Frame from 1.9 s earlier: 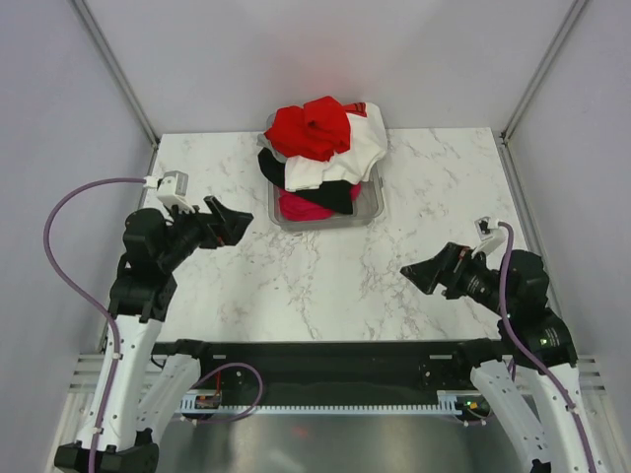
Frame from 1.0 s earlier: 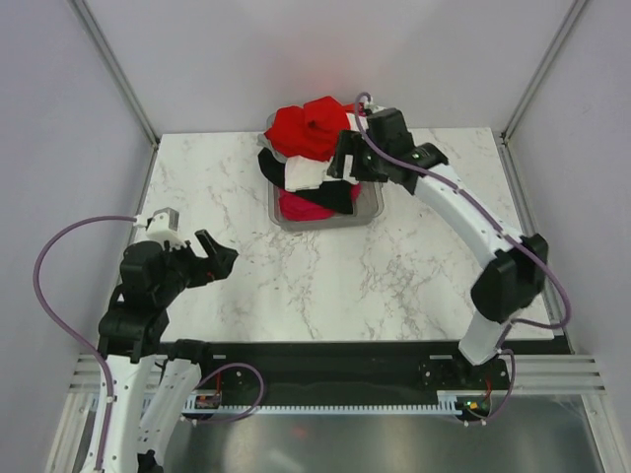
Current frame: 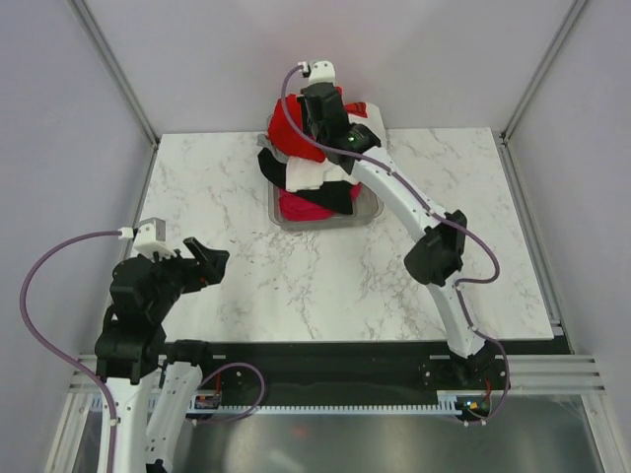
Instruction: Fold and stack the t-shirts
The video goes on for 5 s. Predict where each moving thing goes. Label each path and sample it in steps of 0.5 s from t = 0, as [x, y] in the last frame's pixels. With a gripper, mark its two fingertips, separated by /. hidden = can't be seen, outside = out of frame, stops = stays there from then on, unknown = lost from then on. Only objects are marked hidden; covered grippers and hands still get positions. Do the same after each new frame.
red t-shirt: [304, 125] [389, 237] [410, 277] [409, 281] [409, 281] [409, 281] [409, 281] [409, 281] [403, 278] [364, 259] [359, 256]
grey plastic bin of clothes: [324, 169] [324, 169] [324, 169] [323, 167] [243, 168] [214, 172] [196, 175] [186, 175] [172, 175] stops
robot's left gripper: [197, 258]/[226, 251] [200, 256]/[230, 247] [251, 238]/[279, 232] [275, 210]/[276, 210] [196, 208]/[198, 206] [134, 208]/[156, 187] [250, 158]/[274, 148] [235, 204]/[258, 194] [225, 218]/[252, 209] [223, 256]/[249, 248] [255, 282]/[277, 275]
robot's right gripper: [311, 111]/[314, 110] [430, 151]/[467, 166] [411, 267]/[440, 282] [402, 277]/[430, 290] [394, 281]/[422, 294] [388, 284]/[416, 294] [396, 284]/[425, 295] [399, 291]/[431, 302] [367, 298]/[398, 305] [304, 228]/[336, 234] [374, 291]/[403, 301]

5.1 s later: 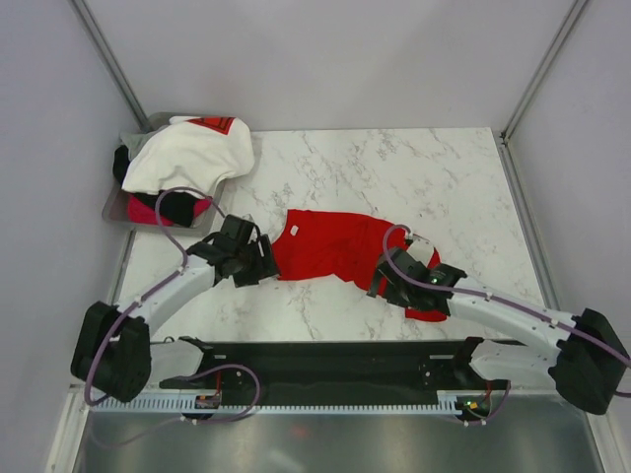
red t-shirt: [359, 256] [359, 256] [359, 254] [335, 241] [348, 272] [350, 277] stops
robot's left gripper: [258, 281]/[280, 273] [283, 269]/[283, 269] [275, 254]/[275, 254] [226, 180]/[226, 180] [241, 252]/[257, 246] [258, 261]/[272, 257] [282, 297]/[300, 292] [288, 298]/[303, 294] [281, 347]/[299, 346] [281, 346]/[303, 344] [288, 341]/[309, 339]
robot's right gripper: [372, 290]/[402, 300] [352, 268]/[376, 270] [381, 257]/[381, 257] [481, 196]/[481, 196] [459, 243]/[461, 244] [436, 249]/[462, 262] [423, 263]/[448, 275] [422, 266]/[446, 278] [421, 279]/[447, 292] [412, 269]/[436, 281] [409, 267]/[432, 278]

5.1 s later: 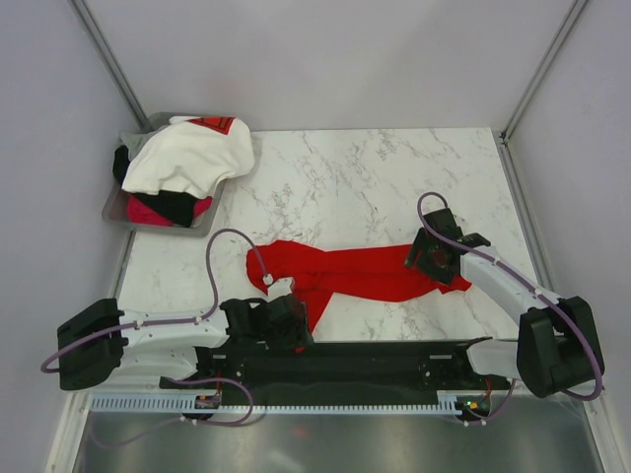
red t-shirt: [350, 277] [350, 277] [350, 277] [350, 276] [350, 275] [350, 275] [356, 269] [368, 257] [356, 235] [333, 239] [326, 240]
robot's left gripper: [291, 342]/[312, 340] [305, 341]/[305, 341] [305, 341]/[305, 341] [305, 341]/[305, 341] [301, 333]/[301, 333] [299, 332]/[299, 332] [299, 331]/[299, 331] [291, 296]/[291, 296] [247, 232]/[247, 232] [261, 254]/[261, 254] [265, 272]/[265, 272]
robot's right gripper: [409, 267]/[432, 278] [400, 255]/[423, 265] [405, 271]/[424, 278] [413, 268]/[413, 268] [435, 169]/[435, 169] [396, 223]/[430, 231] [406, 260]/[427, 264] [422, 211]/[422, 211] [452, 139]/[452, 139] [419, 208]/[443, 218] [378, 274]/[398, 280]

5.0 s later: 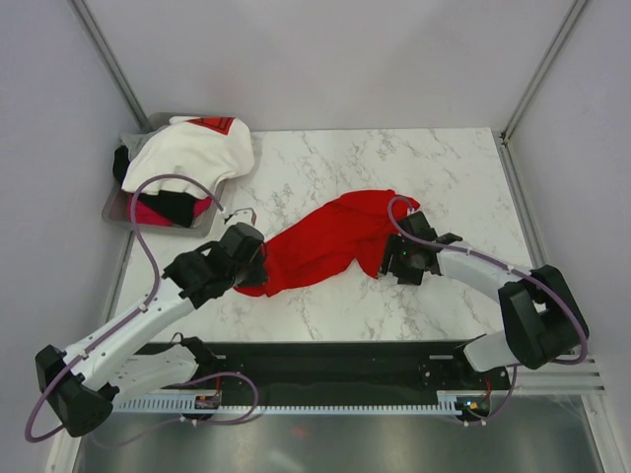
red t-shirt: [326, 240] [323, 238] [316, 235] [325, 239] [348, 272] [356, 265] [360, 261] [363, 256] [363, 256] [359, 250] [350, 237]
robot's left gripper: [265, 272]/[265, 272] [263, 278]/[263, 278] [249, 242]/[249, 242] [175, 161]/[175, 161] [98, 185]/[98, 185] [286, 88]/[292, 86] [273, 205]/[302, 196] [274, 269]/[304, 266] [290, 200]/[319, 195] [295, 180]/[319, 173] [284, 150]/[305, 140]
robot's right gripper: [378, 274]/[398, 280] [367, 269]/[376, 271] [380, 231]/[380, 231] [511, 166]/[511, 166] outside [464, 146]/[473, 150] [449, 199]/[483, 212] [411, 235]/[442, 244] [401, 237]/[430, 245] [398, 222]/[427, 230] [397, 231]/[426, 239]

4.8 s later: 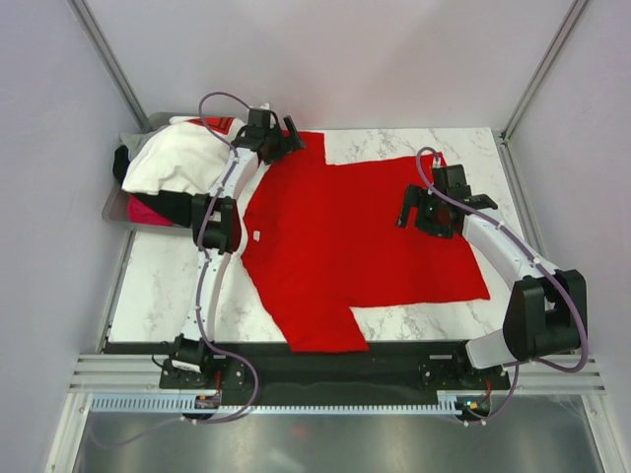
red t-shirt: [351, 238] [349, 235] [349, 235] [350, 222] [350, 218] [350, 218] [350, 218] [350, 218] [349, 222] stops
robot's left gripper: [285, 158]/[306, 147] [293, 141]/[321, 135] [269, 270]/[297, 266] [274, 230]/[300, 222] [254, 231]/[283, 223] [260, 323]/[285, 314] [287, 310]/[291, 308] [293, 306]/[293, 306] [293, 306]/[293, 306] [277, 295]/[277, 295] [265, 268]/[265, 268]
robot's right gripper: [398, 225]/[427, 232] [398, 234]/[427, 243] [398, 252]/[426, 260] [394, 226]/[422, 234] [411, 207]/[441, 217] [428, 270]/[456, 288] [433, 271]/[458, 293] [457, 264]/[472, 283] [458, 276]/[458, 276] [460, 276]/[460, 276] [464, 271]/[464, 271]

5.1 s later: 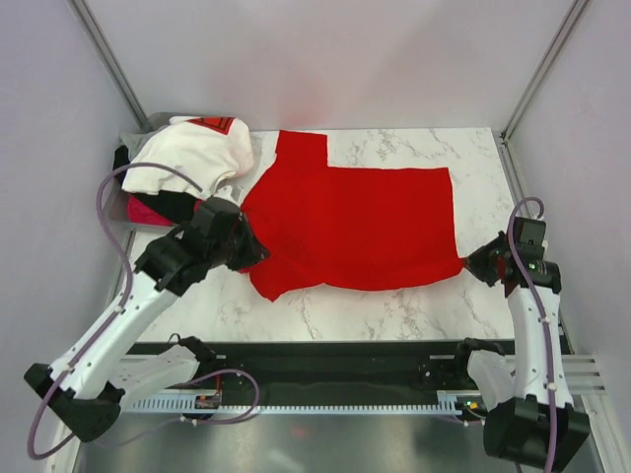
red t-shirt: [346, 223] [343, 213] [343, 213] [343, 213] [343, 211] [344, 203] [340, 216] [337, 249] [335, 257] stops
robot's left gripper: [268, 252]/[268, 252] [266, 210]/[266, 210] [241, 215]/[269, 204] [235, 274]/[262, 260] [242, 267]/[264, 253] [243, 218]/[243, 218] [229, 256]/[229, 256] [232, 281]/[232, 281] [203, 295]/[221, 272] [227, 204]/[247, 192] [268, 152]/[285, 147]
robot's right gripper: [464, 262]/[464, 262] [454, 240]/[454, 240] [443, 214]/[463, 236] [440, 262]/[456, 280] [447, 260]/[452, 266] [452, 238]/[452, 238] [451, 268]/[451, 268] [452, 290]/[452, 290] [458, 276]/[473, 304] [453, 228]/[474, 251] [434, 227]/[458, 244]

